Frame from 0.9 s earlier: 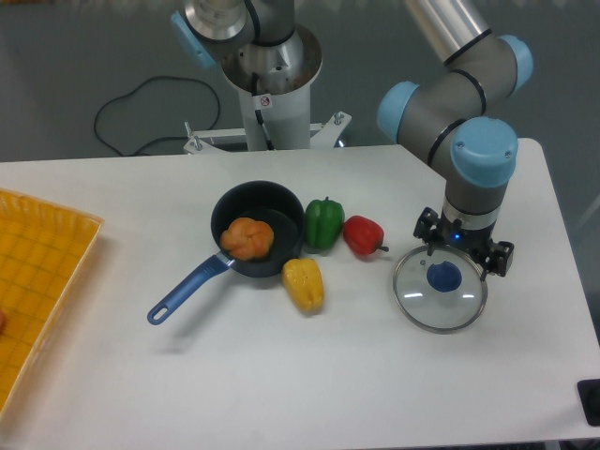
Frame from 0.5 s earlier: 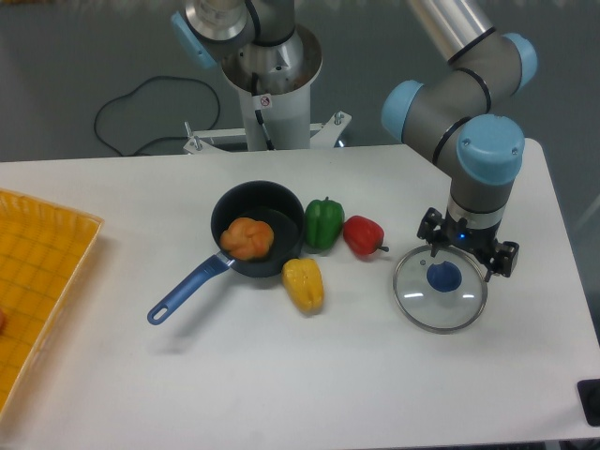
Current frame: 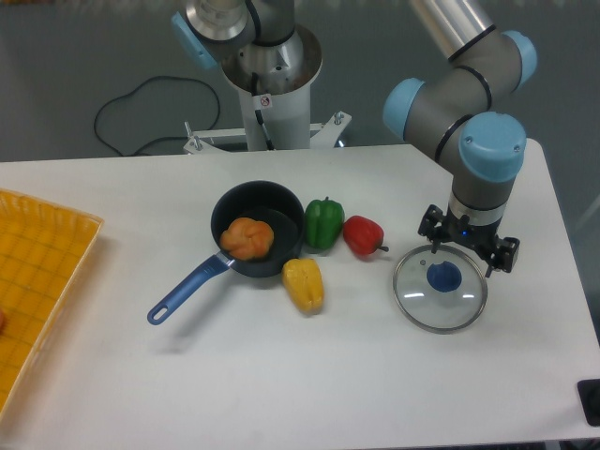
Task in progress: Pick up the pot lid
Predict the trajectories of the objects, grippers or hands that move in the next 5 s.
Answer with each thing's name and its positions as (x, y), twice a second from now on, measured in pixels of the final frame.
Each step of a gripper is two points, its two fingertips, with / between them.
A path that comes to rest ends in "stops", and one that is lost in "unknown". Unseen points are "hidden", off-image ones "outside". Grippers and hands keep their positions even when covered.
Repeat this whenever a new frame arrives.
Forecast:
gripper: (486, 272)/(437, 251) (497, 272)/(448, 251) (491, 281)/(443, 262) (475, 279)/(428, 262) (469, 283)/(422, 266) (466, 291)/(419, 274) (466, 291)/(420, 274) (465, 288)/(420, 270) (459, 287)/(423, 273) (458, 285)/(425, 273) (463, 283)/(428, 271)

